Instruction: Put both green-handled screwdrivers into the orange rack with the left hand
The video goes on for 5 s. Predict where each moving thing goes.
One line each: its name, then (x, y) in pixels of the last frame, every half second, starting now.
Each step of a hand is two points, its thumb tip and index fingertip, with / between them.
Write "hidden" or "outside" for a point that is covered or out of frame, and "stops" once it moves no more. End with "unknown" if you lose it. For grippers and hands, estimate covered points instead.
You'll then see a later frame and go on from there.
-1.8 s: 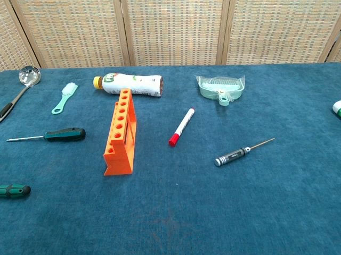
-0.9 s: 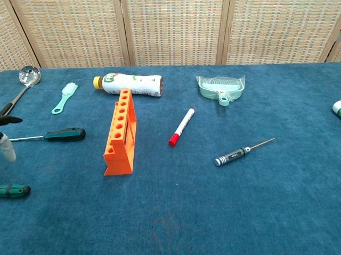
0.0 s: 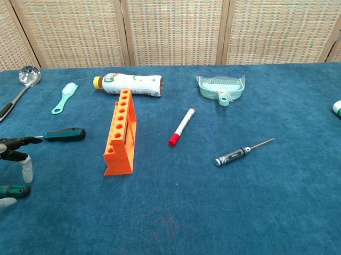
green and black contoured screwdriver: (13, 191) (12, 192) (11, 186) (4, 147) (18, 102) (40, 53) (70, 55) (88, 61) (93, 68) (100, 95) (106, 115)
left robot hand: (15, 200)/(29, 181) (18, 202)/(27, 187) (18, 194)/(24, 182) (2, 138)/(7, 132) (4, 90)/(10, 79) (21, 30)/(33, 21) (58, 31)/(69, 27) (78, 36)/(88, 31) (85, 45)/(94, 41) (93, 75)/(101, 69) (99, 96)/(107, 90)

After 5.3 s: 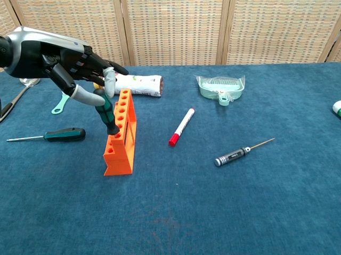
green and black contoured screwdriver: (109, 120) (110, 122) (98, 123) (97, 124) (97, 124) (97, 124) (100, 124) (106, 123) (113, 122) stops
left robot hand: (103, 102)/(110, 96) (109, 96)/(113, 98) (102, 95)/(121, 89) (64, 110)/(105, 59) (42, 121)/(81, 64) (70, 126)/(106, 67) (87, 123)/(121, 63) (94, 117)/(127, 57) (105, 113)/(137, 53) (85, 96)/(114, 34) (40, 119)/(70, 70)

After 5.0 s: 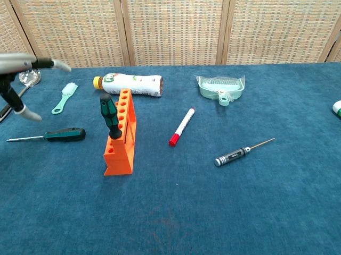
teal and black straight-handled screwdriver: (55, 135) (55, 135) (55, 135) (55, 135) (58, 132) (63, 88) (64, 32) (99, 29) (106, 35) (111, 37) (114, 41)
left robot hand: (40, 119)/(70, 70) (53, 142)/(67, 122) (61, 141)/(72, 122) (67, 140)/(74, 128) (69, 136)/(75, 124) (63, 84)/(64, 64) (57, 15)/(56, 0) (93, 6)/(93, 0) (103, 19)/(101, 0) (109, 21)/(107, 0) (111, 27)/(107, 3)

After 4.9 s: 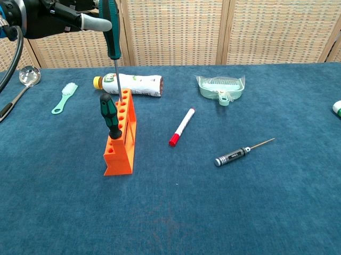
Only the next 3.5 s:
teal and black straight-handled screwdriver: (113, 40) (117, 46) (118, 74) (117, 86) (116, 90) stops
left robot hand: (110, 25)/(107, 1) (115, 35)/(111, 11) (116, 65)/(113, 41) (115, 78)/(112, 54) (113, 83)/(110, 59) (110, 82)/(110, 59) (92, 69)/(103, 40) outside

